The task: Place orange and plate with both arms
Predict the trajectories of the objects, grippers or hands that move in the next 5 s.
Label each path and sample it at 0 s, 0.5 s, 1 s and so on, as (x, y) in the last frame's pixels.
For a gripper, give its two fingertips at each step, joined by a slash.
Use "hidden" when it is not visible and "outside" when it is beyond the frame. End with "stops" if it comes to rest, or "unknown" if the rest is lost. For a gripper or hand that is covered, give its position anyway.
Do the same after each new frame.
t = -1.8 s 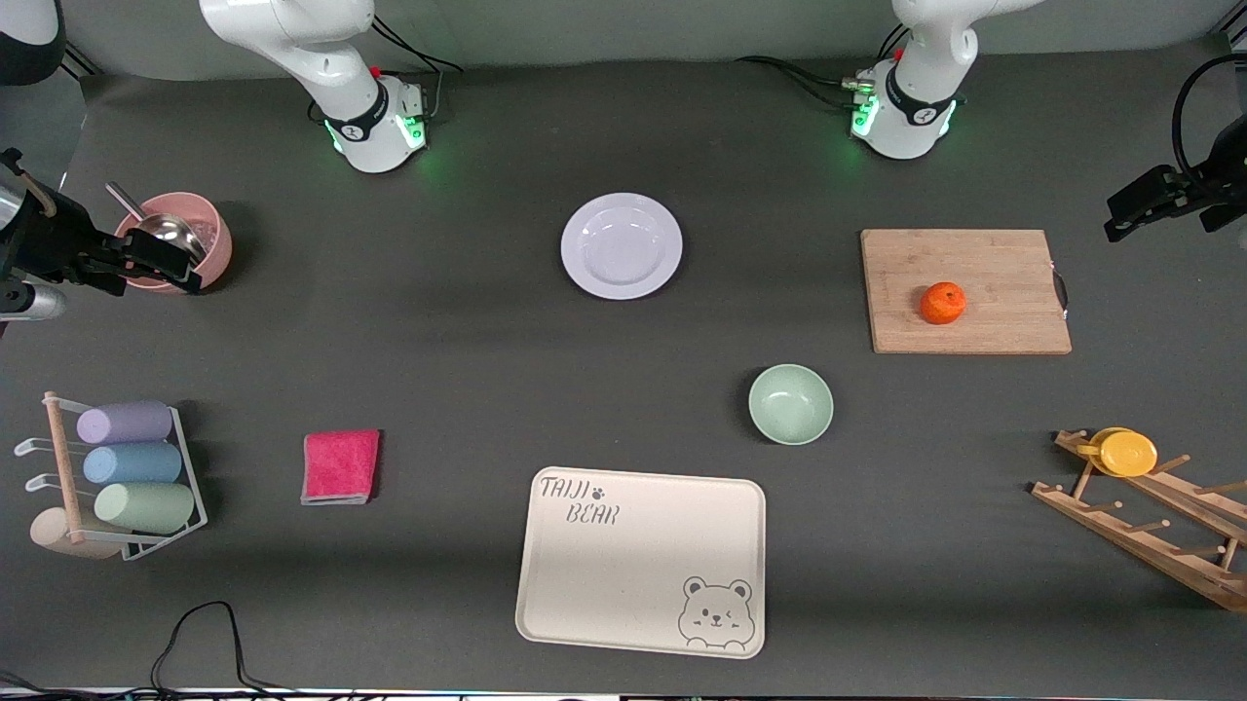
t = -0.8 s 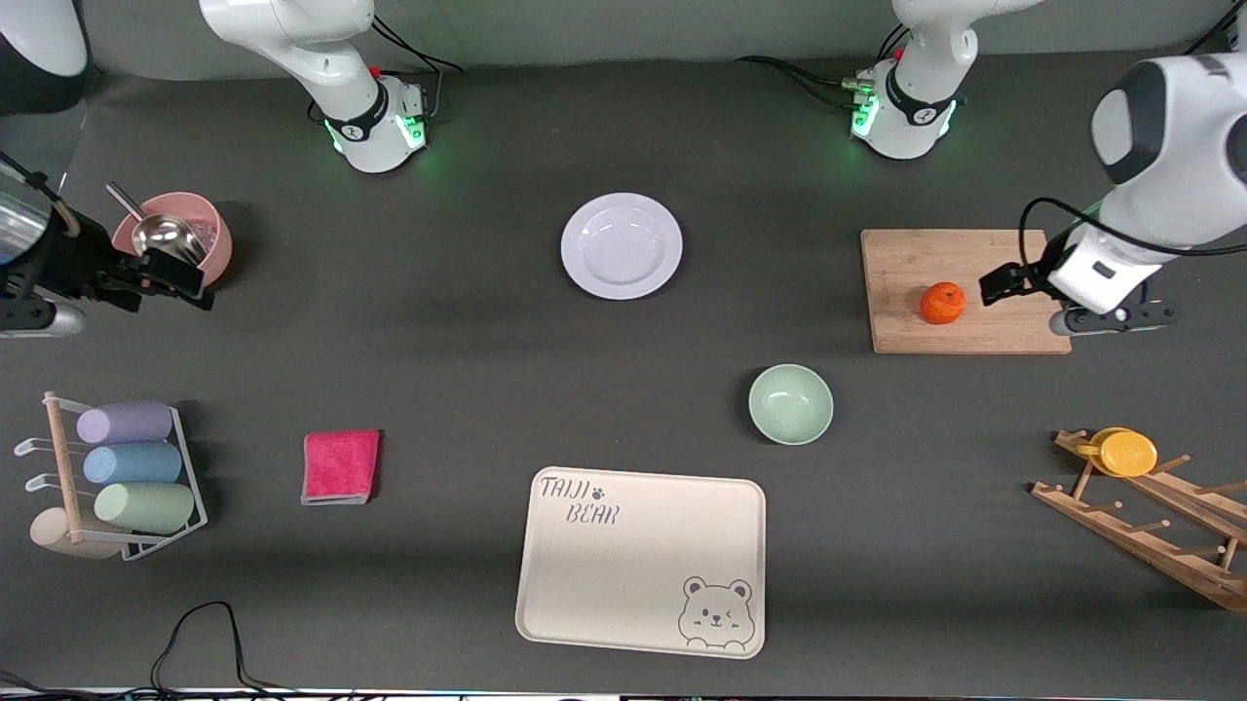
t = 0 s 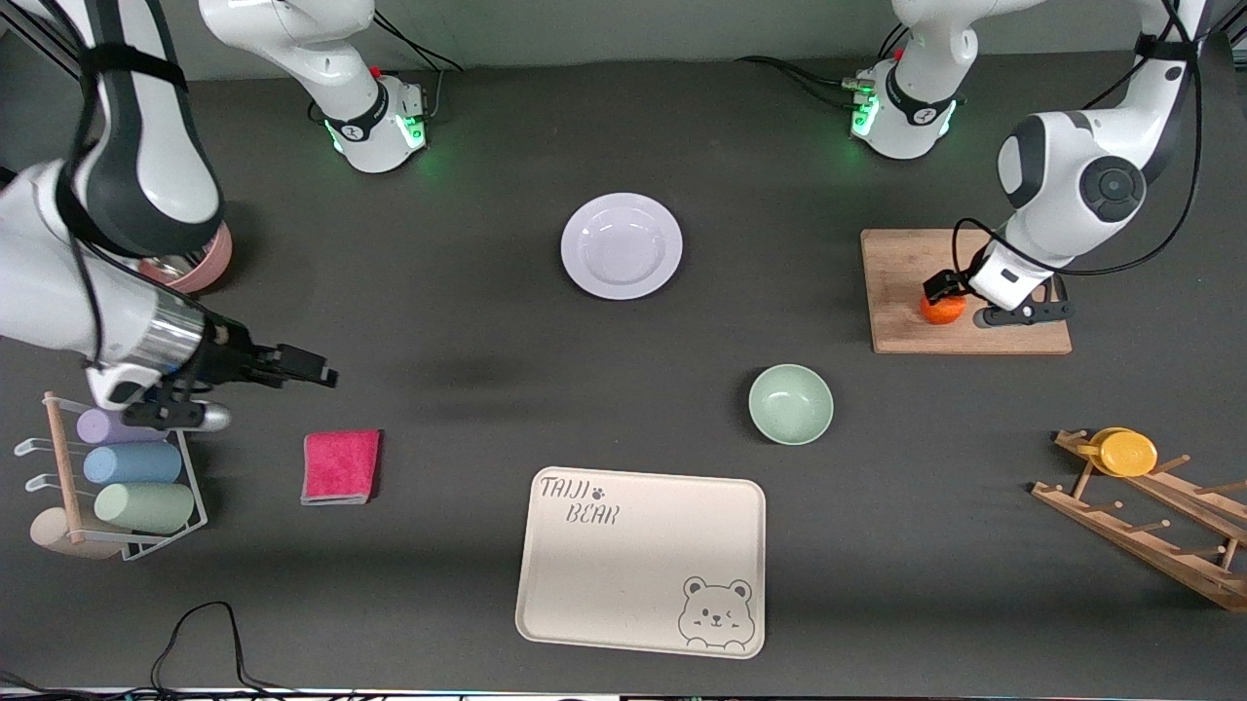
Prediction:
orange: (943, 304) (934, 306) (935, 306) (936, 306) (937, 307) (932, 305) (842, 259) (753, 213) hidden hidden (612, 245)
robot's left gripper: (932, 300)/(984, 296) (907, 305)/(956, 302) (911, 302)/(961, 300) (915, 300)/(966, 299) (915, 301)/(966, 301) (919, 308)/(956, 308) (925, 274)/(968, 272) (733, 212)/(775, 206) (600, 201)/(636, 193) (589, 238)/(634, 228) (654, 255)/(709, 246)
robot's right gripper: (286, 382)/(336, 382) (366, 406)/(402, 415) (393, 412)/(417, 430) (430, 399)/(437, 427) (449, 361)/(447, 380) (486, 299)/(491, 298) (514, 269)/(519, 255) (536, 265)/(540, 249) stops

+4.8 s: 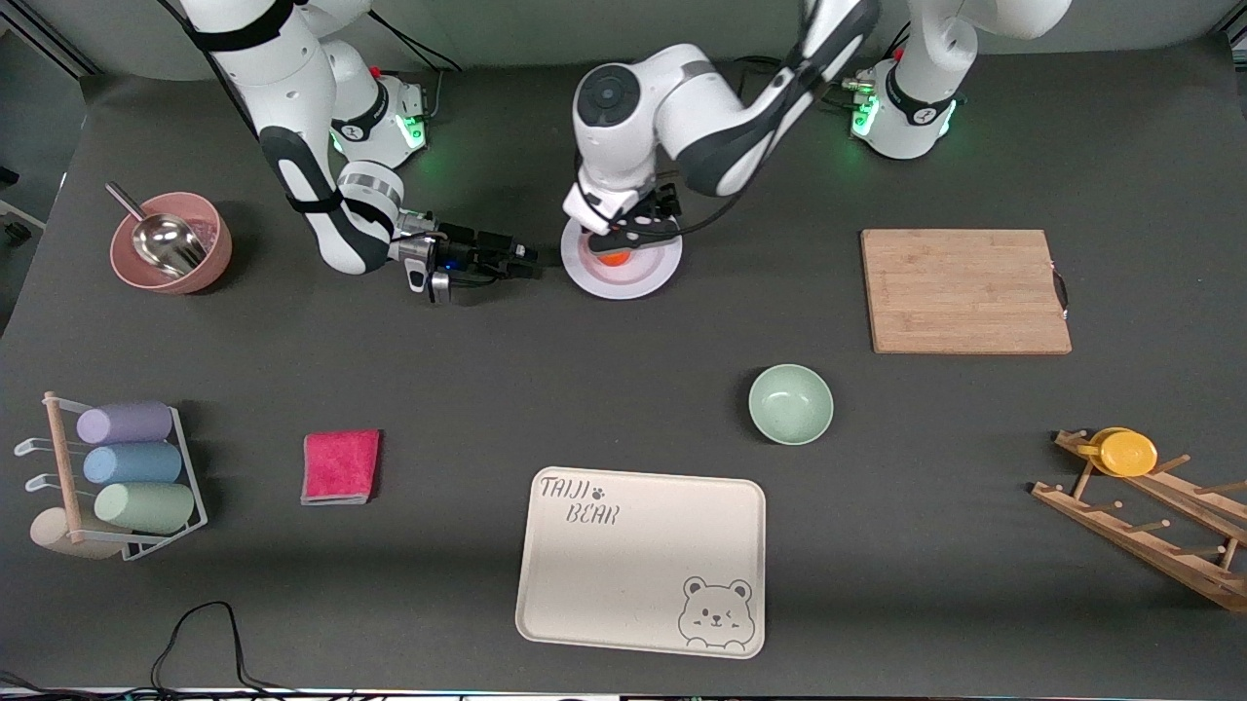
orange: (612, 245) (612, 245) (612, 245) (612, 245) (612, 245) (613, 252) (600, 299) (579, 370) (580, 501) (595, 561) (614, 563)
pale lavender plate: (622, 245) (622, 245) (622, 245) (622, 245) (622, 245) (623, 250) (611, 296) (592, 366) (596, 490) (609, 547) (629, 551)
robot's left gripper: (605, 233)/(658, 223) (768, 305)/(829, 297) (996, 317)/(1068, 311) (1077, 274)/(1154, 264) stops
robot's right gripper: (532, 272)/(538, 257) (541, 269)/(547, 255) (555, 262)/(562, 246) (567, 263)/(574, 248) (578, 261)/(581, 254) (580, 259)/(580, 258) (567, 295)/(568, 294) (536, 380)/(536, 379) (532, 499)/(532, 499) (552, 555)/(552, 556) (576, 553)/(577, 554)

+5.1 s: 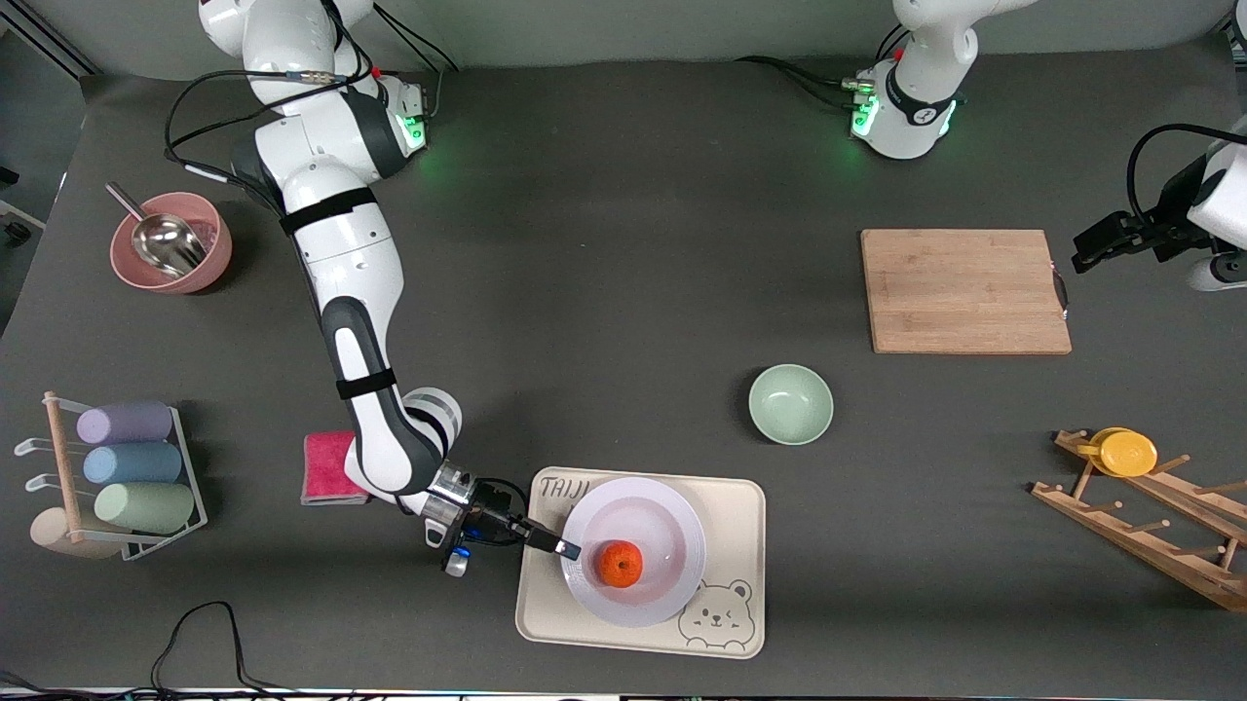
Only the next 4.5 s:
robot's left gripper: (1080, 266)/(1156, 255) (1080, 266)/(1156, 255) (1080, 266)/(1156, 255) (1081, 266)/(1156, 255) (1080, 267)/(1156, 257) (1086, 268)/(1161, 257) (1086, 267)/(1162, 256) (1085, 267)/(1161, 256) (1088, 262)/(1167, 252) (1098, 255)/(1179, 245)
robot's right gripper: (577, 554)/(577, 554) (569, 556)/(575, 561) (510, 566)/(535, 569) (419, 529)/(465, 523) (281, 447)/(340, 439) (169, 374)/(233, 369) (115, 350)/(188, 345) (110, 346)/(181, 342) (103, 346)/(173, 343) (95, 321)/(160, 315)

